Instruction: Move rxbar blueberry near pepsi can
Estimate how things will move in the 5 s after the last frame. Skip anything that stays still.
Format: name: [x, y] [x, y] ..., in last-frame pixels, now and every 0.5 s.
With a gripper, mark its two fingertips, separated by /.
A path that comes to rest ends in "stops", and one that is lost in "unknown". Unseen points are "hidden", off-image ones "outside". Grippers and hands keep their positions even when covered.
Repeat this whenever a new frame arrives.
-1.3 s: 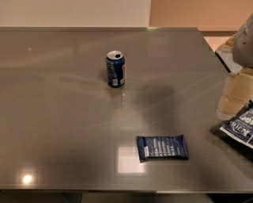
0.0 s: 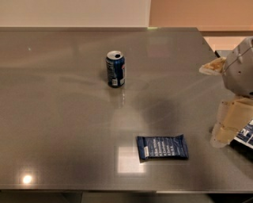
blue rxbar snack bar: [162, 147] [162, 147] [162, 147] [162, 147] [162, 149] [162, 146] [160, 132] [156, 116] [150, 100] [146, 90] [141, 92]
robot gripper: [217, 145]/[200, 70] [197, 164]/[178, 92] [185, 173]/[166, 105] [177, 174]/[160, 115] [170, 167]/[159, 129] [165, 157]/[159, 135] [162, 142]/[157, 121] [157, 126]/[153, 105] [151, 108]/[148, 90] [147, 97]/[144, 81] [142, 99]/[138, 83]

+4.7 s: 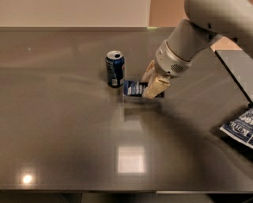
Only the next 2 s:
blue rxbar snack bar: [144, 89] [139, 93] [134, 94] [133, 96] [134, 98]
robot gripper: [145, 96]/[142, 80] [140, 100]/[136, 85] [136, 101]/[132, 87] [137, 105]/[131, 84] [142, 115]/[132, 71]

